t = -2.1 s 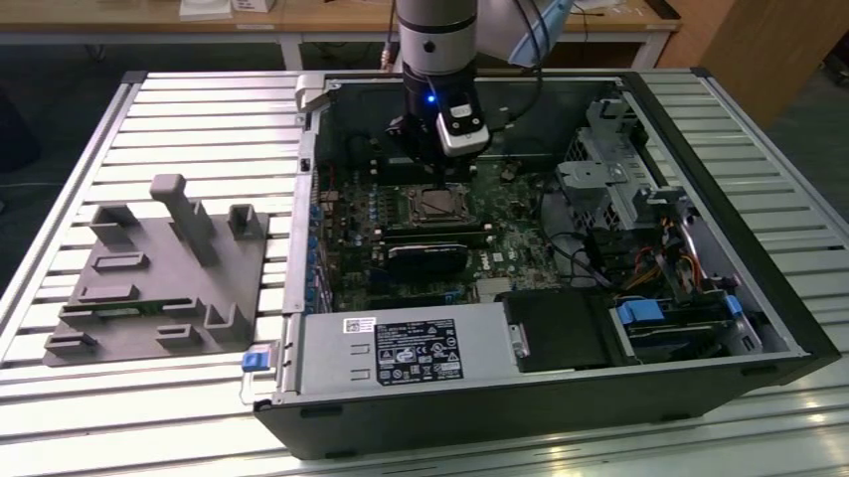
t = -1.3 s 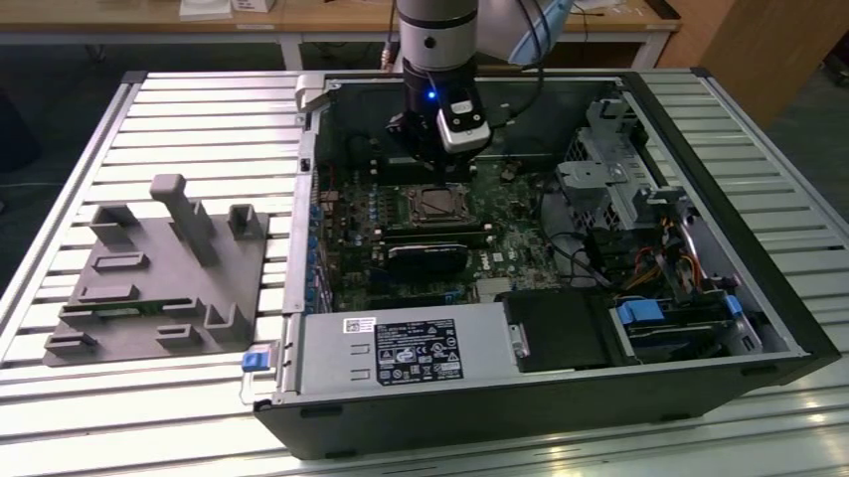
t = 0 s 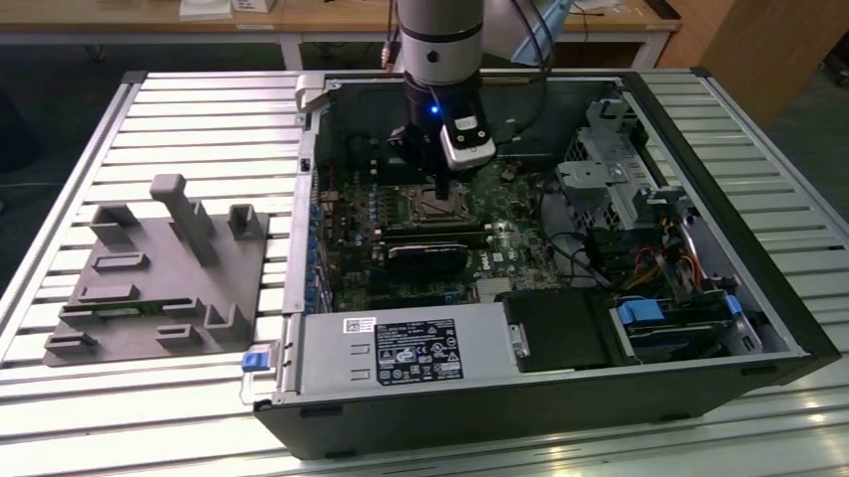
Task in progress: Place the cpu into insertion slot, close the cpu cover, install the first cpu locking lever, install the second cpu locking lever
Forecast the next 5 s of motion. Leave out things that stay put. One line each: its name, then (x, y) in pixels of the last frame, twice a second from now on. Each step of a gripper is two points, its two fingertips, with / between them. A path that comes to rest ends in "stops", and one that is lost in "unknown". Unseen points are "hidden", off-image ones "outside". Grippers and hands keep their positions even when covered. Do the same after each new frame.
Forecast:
gripper: (444, 203)/(444, 203) (445, 208)/(445, 208) (446, 213)/(446, 213) (446, 215)/(446, 215) (443, 216)/(443, 216) (441, 218)/(441, 218) (440, 220)/(440, 220) (440, 220)/(440, 220) (434, 221)/(433, 221) (427, 222)/(426, 222) (426, 220)/(425, 220)

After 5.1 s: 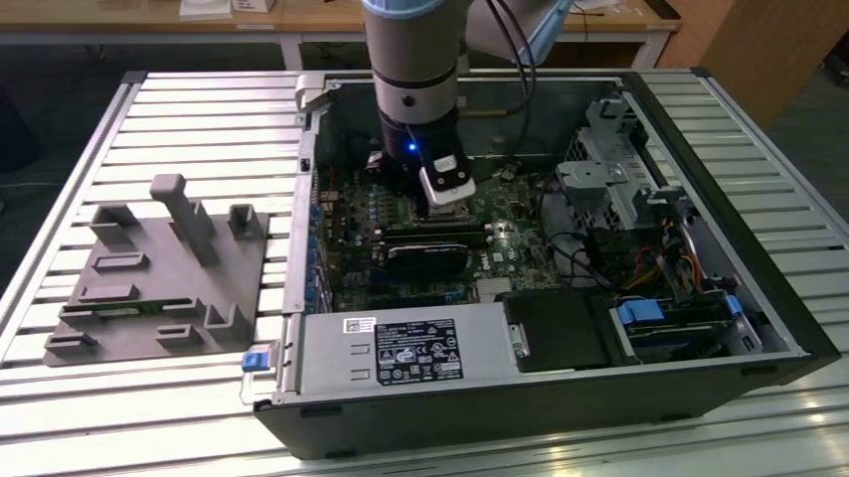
gripper: (426, 220)/(425, 220) (426, 224)/(425, 224) (422, 224)/(422, 224) (419, 225)/(419, 225) (418, 225)/(418, 225) (417, 225)/(417, 225) (416, 227)/(416, 227) stops

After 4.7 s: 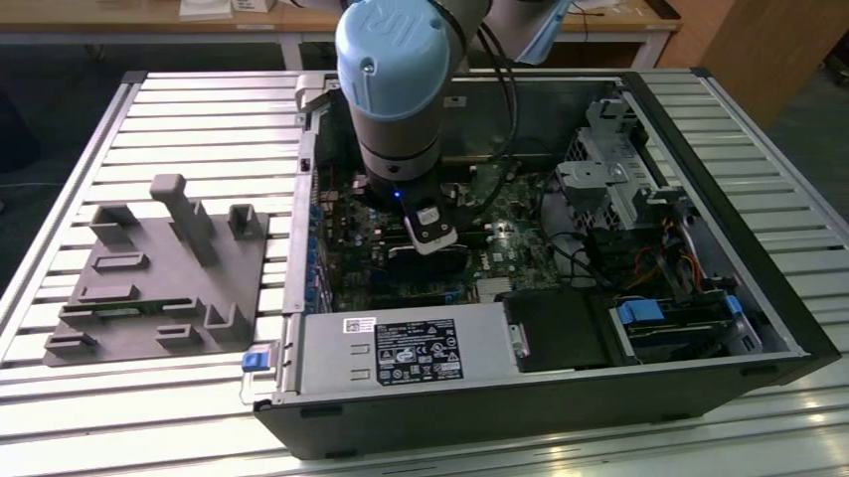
gripper: (410, 227)/(409, 227) (409, 227)/(409, 227) (409, 228)/(409, 228) (409, 224)/(409, 224) (409, 218)/(409, 218) (410, 216)/(410, 216) (415, 221)/(414, 221) (424, 220)/(423, 220) (429, 220)/(428, 220) stops

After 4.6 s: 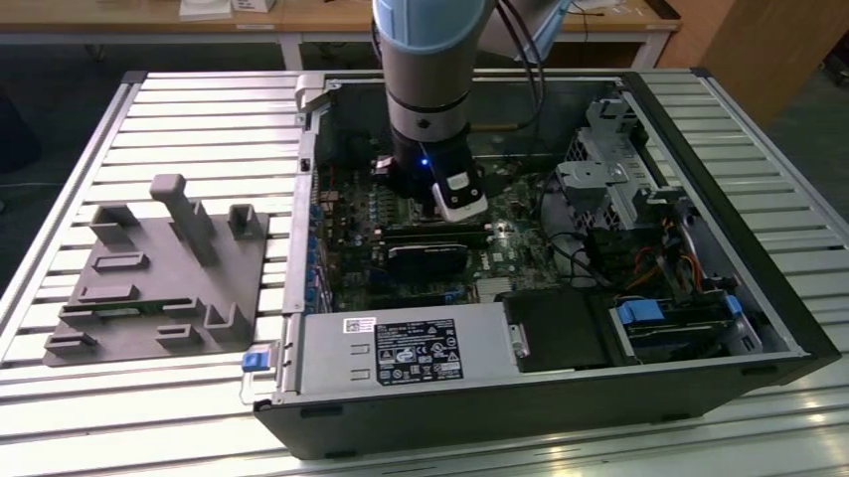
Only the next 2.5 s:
gripper: (431, 219)/(431, 219) (433, 215)/(432, 215) (437, 214)/(437, 214) (441, 209)/(441, 209) stops

